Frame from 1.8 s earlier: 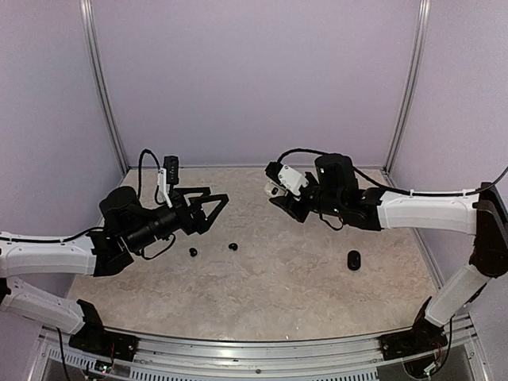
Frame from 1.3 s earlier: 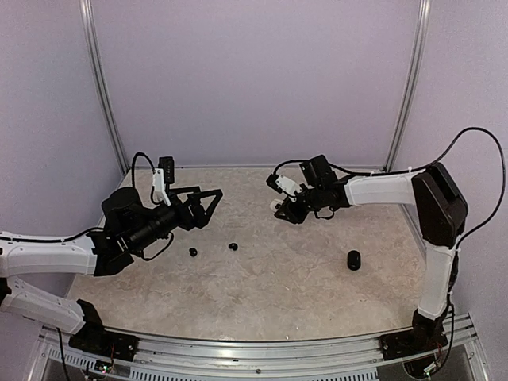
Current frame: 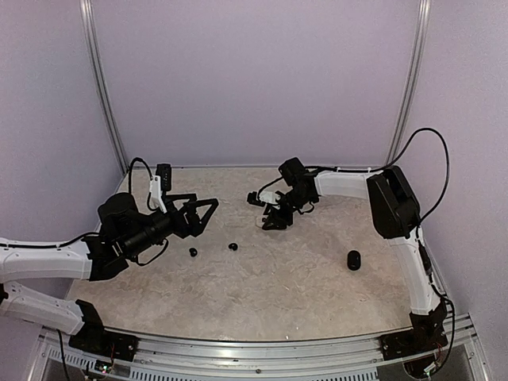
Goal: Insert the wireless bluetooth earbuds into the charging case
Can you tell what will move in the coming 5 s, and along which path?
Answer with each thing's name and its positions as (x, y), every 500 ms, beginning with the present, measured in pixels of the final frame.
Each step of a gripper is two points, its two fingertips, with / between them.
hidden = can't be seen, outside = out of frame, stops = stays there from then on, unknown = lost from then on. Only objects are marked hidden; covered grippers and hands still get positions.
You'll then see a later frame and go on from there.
black charging case: (354, 260) (354, 260) (354, 260) (354, 260) (354, 260) (352, 259) (336, 242) (317, 194) (287, 202) (282, 199) (279, 200)
robot's left gripper: (195, 196)/(216, 201) (194, 197)/(216, 202) (187, 196)/(212, 197) (183, 199)/(209, 196) (182, 198)/(208, 194) (181, 197)/(207, 193) (188, 198)/(213, 199) (216, 210)/(242, 224) (249, 201)/(274, 218) (263, 204)/(287, 221) (264, 201)/(284, 212)
robot's right gripper: (266, 229)/(267, 216) (271, 228)/(274, 207) (291, 212)/(308, 190) (332, 233)/(360, 225) (344, 253)/(371, 255) (346, 257)/(362, 259) (326, 241)/(336, 241) (313, 187)/(319, 190) (283, 194)/(289, 199) (278, 191)/(283, 197) (275, 191)/(280, 198)

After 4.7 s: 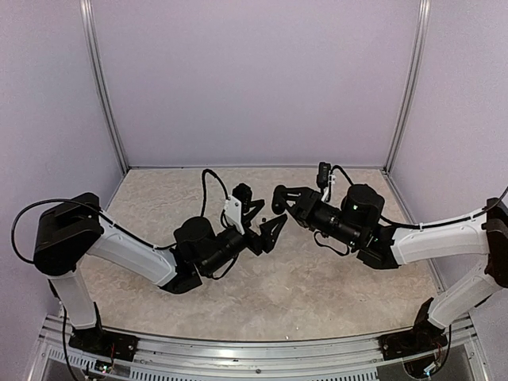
black charging case: (279, 200) (278, 200) (275, 203) (269, 216) (263, 231) stops
robot's left gripper: (264, 203)/(286, 217) (267, 199)/(284, 209) (268, 205)/(276, 209) (251, 207)/(256, 212) (254, 234)/(255, 241) stops
robot's right gripper: (276, 192)/(281, 198) (275, 191)/(280, 199) (274, 193)/(282, 204) (299, 182)/(315, 178) (289, 227)/(292, 210) (277, 246)/(276, 231) (269, 247)/(267, 234) (267, 240)/(265, 231) stops

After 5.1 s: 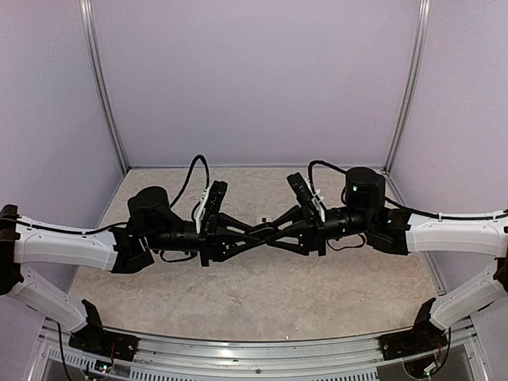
black charging case: (264, 233) (264, 233) (263, 233) (263, 233) (262, 233) (263, 233) (265, 237) (265, 242) stops
robot's left gripper: (257, 234)/(257, 241) (257, 234)/(257, 241) (256, 233)/(256, 241) (255, 229)/(256, 240) (251, 220)/(253, 229) (239, 208)/(244, 216) (242, 219)/(245, 231) (261, 229)/(262, 237) (263, 233)/(264, 238) stops
robot's right gripper: (267, 241)/(266, 231) (267, 242)/(266, 231) (267, 240)/(266, 231) (267, 240)/(266, 233) (268, 242)/(267, 235) (271, 242)/(270, 235) (273, 245)/(272, 238) (272, 252)/(271, 244) (273, 253)/(271, 246) (273, 253)/(271, 245) (273, 254)/(270, 240)

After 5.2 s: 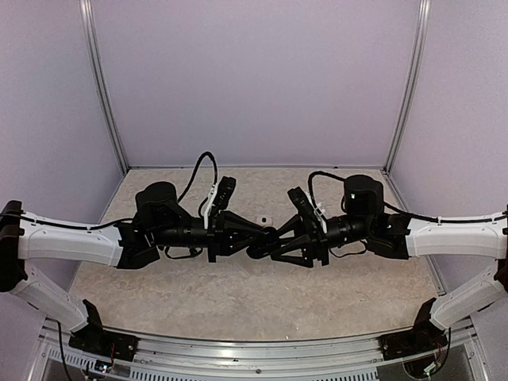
black charging case: (263, 243) (262, 241) (262, 238) (262, 238) (262, 239) (263, 239) (264, 239) (266, 239) (275, 229) stops
robot's left gripper: (263, 232)/(264, 236) (262, 229)/(263, 233) (262, 227)/(263, 231) (262, 226)/(263, 230) (262, 228)/(263, 232) (262, 227)/(263, 231) (262, 226)/(263, 230) (257, 220)/(260, 229) (216, 201)/(224, 208) (194, 231)/(203, 231) (221, 223)/(228, 225)
robot's right gripper: (272, 255)/(269, 240) (272, 253)/(267, 240) (270, 251)/(267, 241) (270, 249)/(267, 242) (269, 252)/(266, 242) (269, 250)/(266, 240) (268, 248)/(266, 242) (270, 251)/(269, 244) (280, 240)/(279, 235) stops

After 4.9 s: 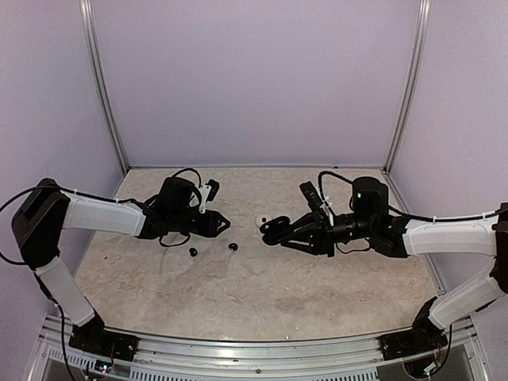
black charging case: (276, 230) (278, 229) (278, 230) (279, 231) (279, 231) (279, 231) (280, 231) (281, 233) (282, 238) (277, 250) (274, 252)
black earbud: (233, 247) (233, 247) (233, 249) (234, 251) (234, 252) (234, 252) (237, 252) (236, 241) (230, 222) (244, 236) (258, 253)
robot's left gripper: (220, 223)/(228, 225) (225, 236)/(230, 238) (230, 244)/(234, 245) (231, 251)/(234, 251) (229, 249)/(233, 250) (228, 251)/(232, 251) (237, 248)/(240, 248) (236, 248)/(238, 248) (226, 212)/(227, 213) (243, 235)/(243, 236) (256, 249)/(256, 251)
robot's right gripper: (282, 241)/(281, 235) (284, 240)/(283, 234) (284, 240)/(283, 234) (285, 241)/(284, 236) (285, 241)/(284, 236) (286, 241)/(285, 235) (286, 241)/(285, 235) (287, 242)/(286, 236) (289, 246)/(288, 239) (283, 263)/(281, 255) (279, 263)/(277, 255)

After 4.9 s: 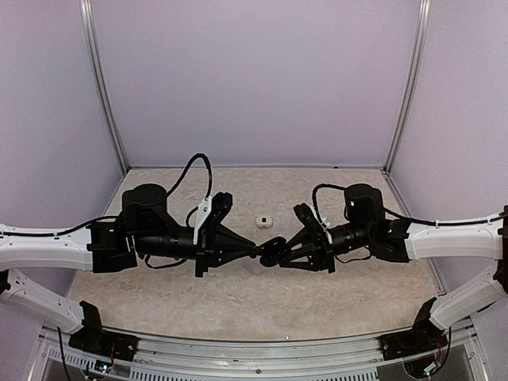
black earbud: (256, 252) (265, 253) (269, 253) (272, 252) hidden hidden hidden hidden hidden hidden hidden
black earbud: hidden hidden hidden hidden (193, 252) (193, 252) (193, 252) hidden (193, 252) (193, 252) (219, 256)
robot's left gripper: (253, 247)/(254, 249) (263, 250)/(263, 252) (264, 252)/(265, 254) (268, 252)/(268, 254) (262, 243)/(264, 250) (241, 217)/(245, 226) (187, 233)/(194, 234) (194, 249)/(201, 249) (188, 241)/(198, 240) (190, 244)/(200, 243) (204, 252)/(209, 252)

